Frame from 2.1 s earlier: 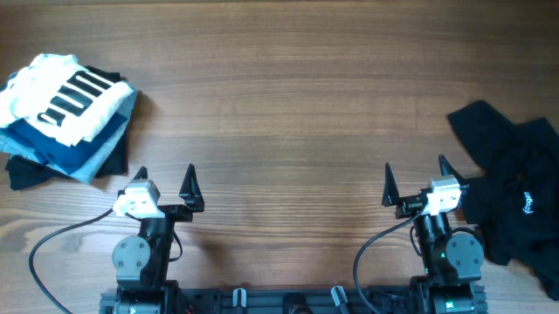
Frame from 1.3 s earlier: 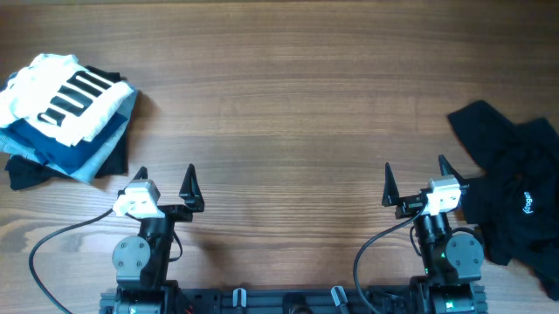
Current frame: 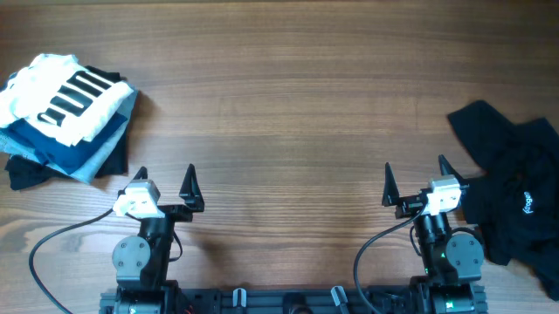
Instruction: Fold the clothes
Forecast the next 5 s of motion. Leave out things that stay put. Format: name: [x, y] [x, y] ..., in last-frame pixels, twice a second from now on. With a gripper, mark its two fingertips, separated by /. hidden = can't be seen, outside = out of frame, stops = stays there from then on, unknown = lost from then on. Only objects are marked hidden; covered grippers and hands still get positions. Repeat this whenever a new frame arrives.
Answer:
black polo shirt with white logo: [520, 188] [520, 188] [520, 188] [511, 185] [385, 152] [361, 147] [336, 145] [269, 140] stops
robot's left gripper: [143, 168]/[189, 166] [143, 167]/[188, 160] [141, 156]/[187, 146] [141, 156]/[187, 146] [141, 156]/[187, 146] [222, 150]/[256, 143] [239, 140]/[239, 140] [174, 193]/[197, 168] [188, 179]/[206, 167] [190, 184]/[190, 184] [188, 195]/[188, 194]
robot's right gripper: [389, 164]/[437, 156] [393, 162]/[439, 163] [436, 157]/[472, 186] [463, 186]/[463, 186] [306, 138]/[345, 129] [406, 135]/[447, 155] [406, 138]/[447, 157] [397, 149]/[437, 167] [380, 176]/[417, 196] [375, 184]/[410, 205] [353, 166]/[368, 177]

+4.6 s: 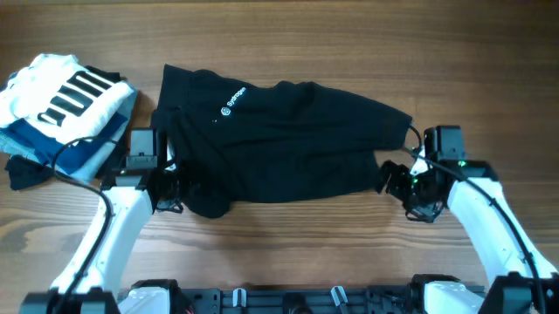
black polo shirt with white logo: [269, 141] [269, 142] [272, 128] [279, 96] [286, 68] [297, 82] [313, 125] [313, 129] [313, 129] [311, 130] [308, 133]
robot's left gripper: [189, 183]/[189, 183] [188, 195]/[188, 194] [161, 115]/[161, 115] [125, 39]/[126, 39] outside [210, 169]/[211, 169] [225, 180]/[226, 179] [187, 159]/[213, 145] [207, 159]/[207, 159] [195, 148]/[219, 135] [205, 168]/[205, 168]
robot's right gripper: [372, 186]/[406, 207] [356, 172]/[361, 175] [429, 109]/[429, 110] [478, 50]/[479, 51] outside [455, 167]/[456, 167] [464, 174]/[464, 174] [462, 171]/[463, 171] [462, 171]/[463, 171] [448, 160]/[450, 161] [447, 161]/[450, 162]

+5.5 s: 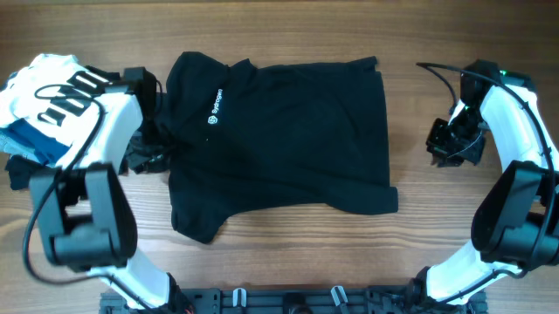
black polo shirt with white logo: [271, 140] [270, 141] [269, 141] [271, 145] [271, 145] [271, 133] [271, 121] [271, 121] [271, 121] [273, 121] [281, 121]
robot's left gripper: [144, 170]/[162, 161] [166, 207]/[184, 195] [189, 218]/[189, 218] [164, 217]/[194, 198] [190, 225]/[190, 225] [187, 178]/[187, 178] [167, 131]/[175, 125] [162, 170]/[187, 150] stops
robot's right gripper: [435, 163]/[438, 165] [394, 203]/[401, 208] [381, 204]/[381, 204] [383, 213]/[392, 218] [376, 211]/[376, 212] [388, 174]/[388, 174] [384, 128]/[388, 131] [383, 167]/[395, 173] [414, 150]/[414, 150] [381, 166]/[390, 170] [421, 151]/[424, 153]

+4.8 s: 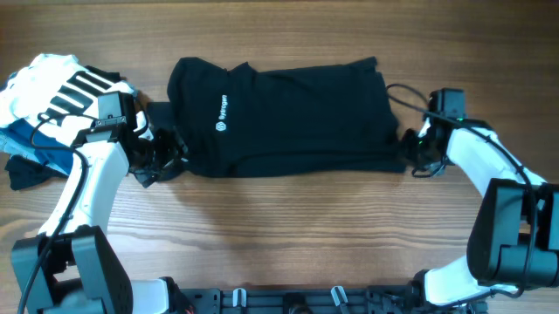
black polo shirt with white logo: [277, 120] [288, 121] [288, 121] [288, 122] [287, 125] [288, 131] [284, 144] [281, 151] stops
robot's left gripper: [161, 169]/[187, 148] [182, 162]/[202, 147] [174, 152]/[205, 141] [218, 125]/[218, 125] [186, 125]/[207, 113] [193, 144]/[194, 144] [180, 185]/[183, 184] [160, 100]/[191, 88] [167, 102]/[195, 93] [189, 108]/[189, 108] [191, 111]/[191, 111]
robot's right gripper: [407, 159]/[407, 159] [404, 137]/[407, 138] [391, 153]/[393, 153] [391, 153]/[392, 153] [391, 153]/[392, 153] [401, 156]/[401, 156] [421, 183]/[422, 183] [412, 108]/[431, 116] [406, 112]/[423, 118] [409, 115]/[421, 119] [353, 69]/[372, 70]

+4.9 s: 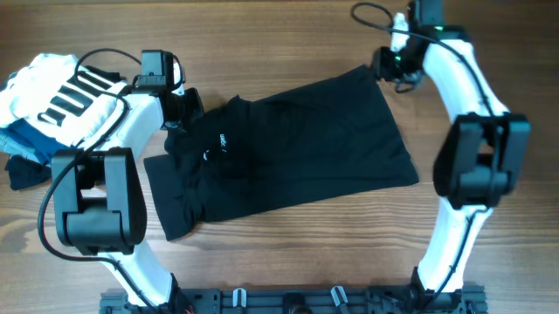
black polo shirt with white logo: [281, 151] [281, 151] [281, 151] [280, 153] [273, 174] [277, 172] [282, 170] [288, 167] [300, 160] stops
robot's left gripper: [191, 111]/[191, 111] [192, 111]/[192, 111] [188, 102]/[188, 102] [188, 109]/[188, 109] [184, 152]/[184, 152] [183, 194]/[195, 188] [194, 178]/[210, 171] [206, 147]/[219, 143] [179, 148]/[207, 137] [177, 179]/[203, 163] [177, 179]/[203, 163]
robot's right gripper: [368, 71]/[388, 73] [358, 73]/[358, 73] [362, 55]/[380, 59] [362, 76]/[362, 76] [410, 121]/[411, 121] [409, 147]/[419, 148] [395, 155]/[416, 159] [416, 147]/[417, 148] [414, 103]/[424, 107] [264, 151]/[279, 146] [266, 144]/[277, 142]

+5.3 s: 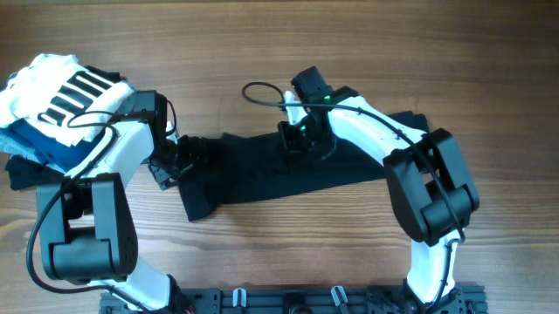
black polo shirt with white logo: [300, 160] [299, 163] [297, 166] [295, 160] [292, 148] [292, 148] [291, 148] [288, 148] [283, 148] stops
robot's left gripper: [177, 179]/[203, 163] [176, 184]/[202, 168] [226, 153]/[238, 149] [215, 191]/[230, 186] [175, 171]/[209, 153] [178, 170]/[214, 152] [178, 168]/[213, 151] [178, 171]/[214, 153] [178, 171]/[214, 154] [178, 164]/[214, 147] [193, 149]/[225, 139]
robot's right gripper: [279, 153]/[279, 153] [317, 168]/[324, 168] [331, 136]/[345, 137] [331, 137]/[346, 138] [401, 134]/[432, 138] [382, 145]/[408, 148] [414, 131]/[415, 131] [340, 138]/[341, 138] [334, 135]/[343, 135] [308, 151]/[319, 150] [305, 149]/[320, 147]

